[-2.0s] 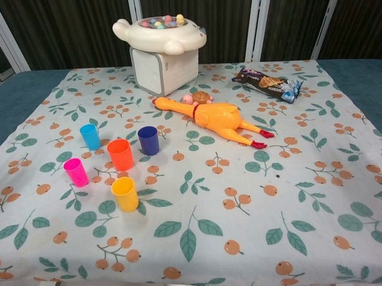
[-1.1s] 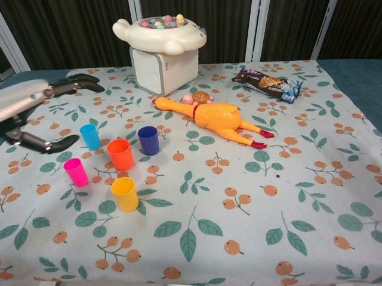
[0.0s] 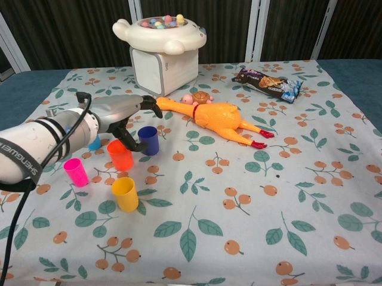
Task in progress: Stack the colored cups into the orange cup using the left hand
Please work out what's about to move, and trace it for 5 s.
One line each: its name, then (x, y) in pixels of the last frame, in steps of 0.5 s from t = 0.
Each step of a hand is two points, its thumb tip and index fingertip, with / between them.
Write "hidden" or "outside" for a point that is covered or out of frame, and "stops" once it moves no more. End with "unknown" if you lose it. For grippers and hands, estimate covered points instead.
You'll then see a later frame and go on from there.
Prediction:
dark blue cup: (149, 141) (149, 141) (149, 141) (147, 129) (127, 117) (110, 136) (118, 151) stops
left robot hand: (147, 145)/(161, 117) (143, 147)/(153, 126) (144, 145)/(150, 127) (141, 134)/(148, 115) (120, 122)/(127, 102) (103, 142)/(112, 122) (102, 144)/(121, 104) (85, 170)/(117, 114) (100, 199)/(131, 146) (117, 205)/(140, 171) (117, 207)/(135, 184)

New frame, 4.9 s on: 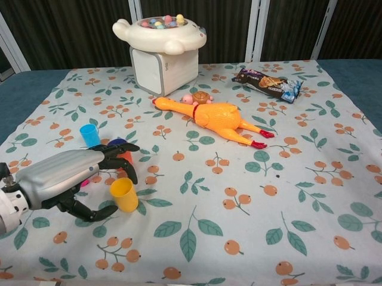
yellow cup: (124, 195) (122, 194) (109, 147) (108, 138) (109, 136) (119, 151) stops
light blue cup: (91, 137) (91, 137) (91, 137) (91, 137) (91, 137) (91, 137) (91, 137) (91, 137) (91, 137) (89, 138) (88, 129)
left robot hand: (117, 207)/(135, 183) (118, 204)/(133, 186) (104, 156)/(119, 139) (105, 145)/(117, 130) (106, 142)/(117, 125) (107, 145)/(124, 99) (85, 138)/(100, 108) (77, 140)/(89, 120) (86, 142)/(97, 125) (89, 142)/(97, 130) (88, 133)/(96, 123)

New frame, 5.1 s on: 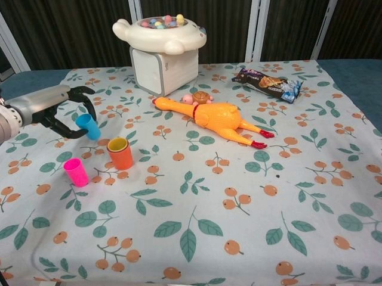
light blue cup: (88, 127) (97, 119) (105, 127) (112, 133) (114, 141) (119, 150) stops
pink cup: (76, 172) (76, 172) (76, 172) (76, 172) (76, 172) (76, 172) (76, 172) (75, 172) (76, 160) (95, 119) (109, 123)
left robot hand: (88, 130)/(95, 120) (95, 124)/(105, 111) (104, 132)/(114, 120) (110, 138)/(120, 126) (108, 145)/(121, 125) (89, 155)/(113, 108) (69, 181)/(93, 143) (70, 178)/(86, 159) (71, 165)/(84, 154) (91, 124)/(104, 112) (106, 129)/(118, 118)

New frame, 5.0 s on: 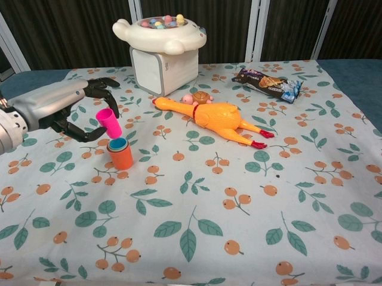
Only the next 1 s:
pink cup: (109, 123) (111, 134) (117, 146)
left robot hand: (106, 129)/(118, 118) (108, 139)/(119, 128) (83, 142)/(104, 100)

